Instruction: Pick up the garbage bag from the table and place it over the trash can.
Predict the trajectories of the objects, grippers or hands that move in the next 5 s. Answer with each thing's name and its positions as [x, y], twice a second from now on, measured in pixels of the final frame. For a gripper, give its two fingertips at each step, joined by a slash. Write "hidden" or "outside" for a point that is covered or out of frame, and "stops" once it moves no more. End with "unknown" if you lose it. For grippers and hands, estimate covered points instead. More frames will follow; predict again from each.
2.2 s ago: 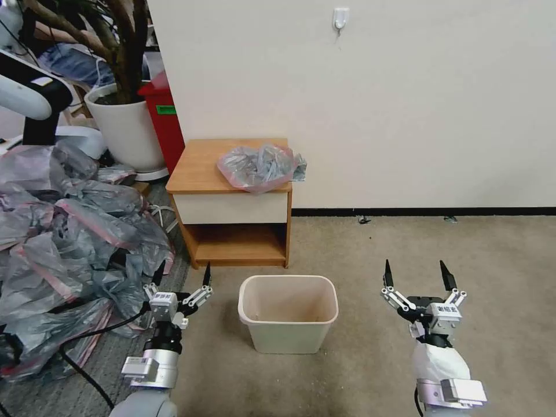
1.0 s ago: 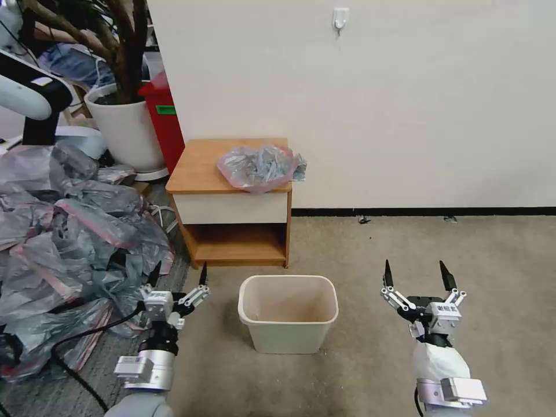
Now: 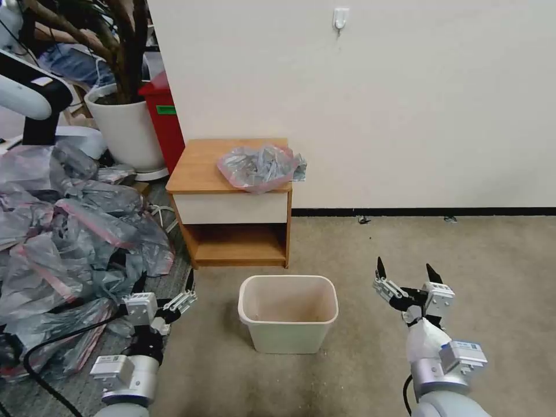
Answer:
gray plastic garbage bag: [260, 168] [260, 168] [260, 168] [260, 168] [260, 168] [260, 168] [260, 168] [260, 168] [251, 210] [243, 252] [235, 294]
robot's left gripper: [147, 274]/[192, 271] [142, 278]/[187, 274] [131, 289]/[177, 283] [113, 298]/[161, 288] [114, 303]/[163, 292] [101, 306]/[152, 295] [101, 307]/[152, 296] [97, 308]/[149, 297] [98, 310]/[149, 299] [103, 309]/[153, 298] [109, 309]/[158, 298]
robot's right gripper: [427, 266]/[380, 259] [394, 258]/[361, 242] [333, 232]/[323, 205] [317, 203]/[310, 175] [308, 195]/[300, 168] [303, 185]/[295, 160] [299, 179]/[294, 165] [297, 171]/[296, 168] [296, 172]/[296, 172] [304, 188]/[304, 188] [272, 273]/[272, 273]

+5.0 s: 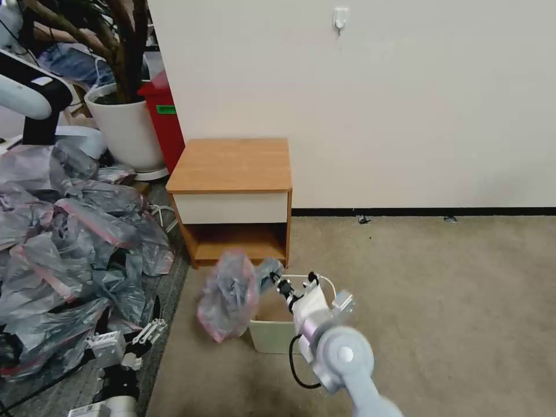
gray plastic garbage bag: [235, 294] [244, 296] [239, 307] [242, 304] [244, 304] [246, 303] [246, 303] [246, 303] [248, 303] [249, 303] [252, 302]
robot's left gripper: [109, 309]/[158, 298] [107, 308]/[156, 297] [114, 309]/[161, 298] [116, 308]/[163, 298] [118, 306]/[165, 297] [137, 292]/[183, 286] [187, 300]/[224, 297] [203, 301]/[239, 296] [213, 304]/[245, 301] [214, 301]/[243, 298] [212, 307]/[240, 307]
robot's right gripper: [272, 273]/[272, 273] [292, 296]/[292, 296] [283, 305]/[283, 305] [295, 304]/[287, 299] [321, 302]/[297, 287] [358, 285]/[330, 266] [367, 287]/[339, 267] [368, 293]/[339, 273] [375, 297]/[346, 276] [378, 298]/[349, 277] [380, 300]/[351, 278]

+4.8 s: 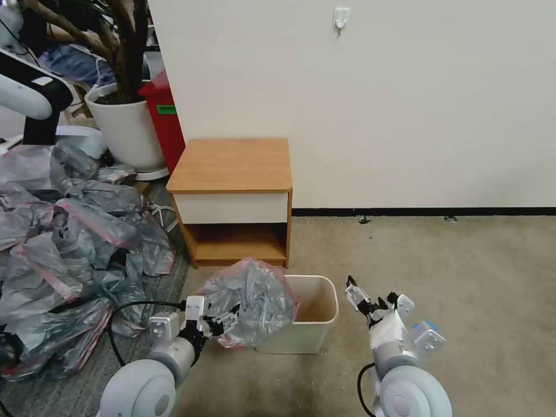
gray plastic garbage bag: [250, 302] [255, 301] [260, 299] [265, 298] [269, 301] [272, 302] [268, 300] [260, 296] [256, 294] stops
beige trash can: [288, 313] [288, 313] [288, 313] [288, 313] [289, 314] [293, 315] [289, 312] [282, 307] [278, 305] stops
robot's left gripper: [210, 307]/[239, 306] [218, 303]/[246, 304] [227, 297]/[253, 298] [240, 302]/[251, 302] [240, 307]/[258, 307] [248, 308]/[255, 308] [249, 304]/[250, 304] [241, 295]/[242, 295] [234, 291]/[235, 291] stops
robot's right gripper: [379, 299]/[350, 277] [384, 301]/[355, 278] [388, 301]/[360, 279] [389, 303]/[361, 281] [392, 307]/[363, 284] [393, 307]/[364, 284] [394, 298]/[365, 275] [324, 298]/[291, 294] [304, 297]/[272, 296] [295, 291]/[266, 287] [285, 288]/[270, 286]

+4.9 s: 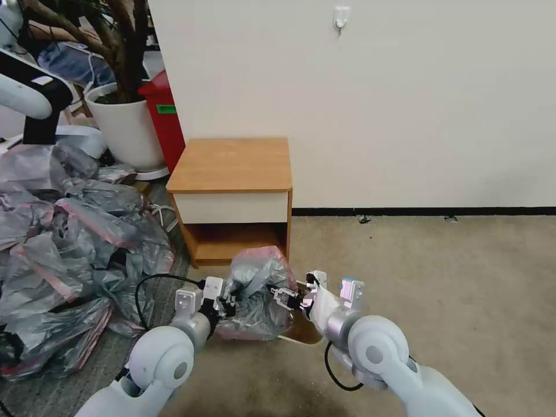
gray plastic garbage bag: [255, 295] [256, 298] [258, 295] [267, 294] [274, 294] [274, 292] [272, 287] [272, 284] [275, 284] stops
beige trash can: [277, 306] [279, 308] [278, 308] [276, 308] [274, 306] [272, 298] [270, 288] [271, 284] [274, 284] stops
robot's left gripper: [236, 291]/[237, 291] [236, 293]/[237, 293] [235, 294]/[237, 294] [233, 295]/[234, 295] [231, 292]/[232, 293] [231, 287]/[233, 287] [228, 272]/[230, 272] [233, 270]/[234, 270] [232, 269]/[233, 268] [239, 273]/[240, 273] [237, 277]/[238, 277]
robot's right gripper: [288, 289]/[269, 286] [281, 287]/[279, 287] [287, 282]/[286, 282] [312, 267]/[311, 267] [331, 275]/[331, 275] [329, 288]/[329, 288] [331, 291]/[331, 291] [317, 298]/[317, 298] [321, 302]/[321, 302] [323, 298]/[323, 298] [329, 292]/[329, 292]

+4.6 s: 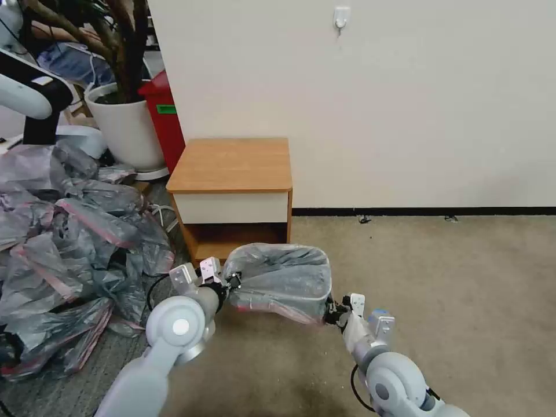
gray plastic garbage bag: [279, 283] [276, 282] [274, 281] [270, 278] [263, 269] [265, 266] [262, 264] [253, 264] [243, 265] [241, 267] [246, 271]
beige trash can: [278, 283] [276, 282] [273, 281] [269, 279] [261, 274] [263, 269] [259, 266] [250, 265] [240, 265] [237, 266] [241, 269]
robot's left gripper: [239, 274]/[240, 274] [236, 279]/[237, 278] [234, 284]/[235, 284] [231, 282]/[231, 281] [222, 276]/[223, 276] [222, 271]/[223, 271] [221, 269]/[221, 269] [214, 266]/[215, 266] [196, 264]/[197, 264] [202, 258]/[203, 258] [206, 258]/[207, 258]
robot's right gripper: [326, 296]/[325, 296] [330, 292]/[330, 292] [332, 293]/[332, 293] [339, 291]/[326, 290] [368, 278]/[336, 277] [365, 278]/[332, 280] [369, 287]/[341, 289] [361, 285]/[336, 286] [352, 283]/[332, 288] [337, 284]/[324, 296] [326, 286]/[316, 301]

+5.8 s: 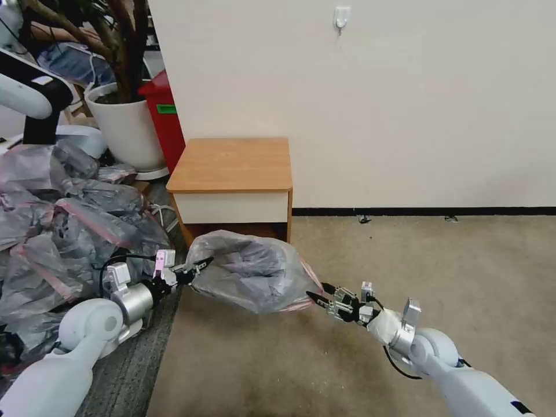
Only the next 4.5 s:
gray plastic garbage bag: [252, 272] [252, 272] [253, 273] [252, 273] [254, 275] [248, 267] [247, 262] [248, 271] [251, 282] [259, 287]
beige trash can: [248, 271] [248, 272] [249, 273] [249, 273] [250, 275] [245, 267] [244, 262] [246, 271] [250, 282] [258, 287]
robot's left gripper: [212, 259]/[212, 259] [213, 259]/[213, 259] [215, 260]/[216, 260] [216, 264]/[217, 264] [217, 264]/[218, 264] [210, 257]/[210, 257] [207, 251]/[207, 251] [215, 267]/[216, 267] [210, 275]/[211, 275] [220, 273]/[220, 273]
robot's right gripper: [317, 283]/[310, 294] [312, 287]/[311, 288] [312, 285]/[312, 285] [311, 284]/[311, 284] [318, 281]/[314, 284] [332, 279]/[317, 290] [364, 257]/[340, 274] [352, 243]/[324, 270] [329, 249]/[313, 271] [300, 279]/[299, 280]

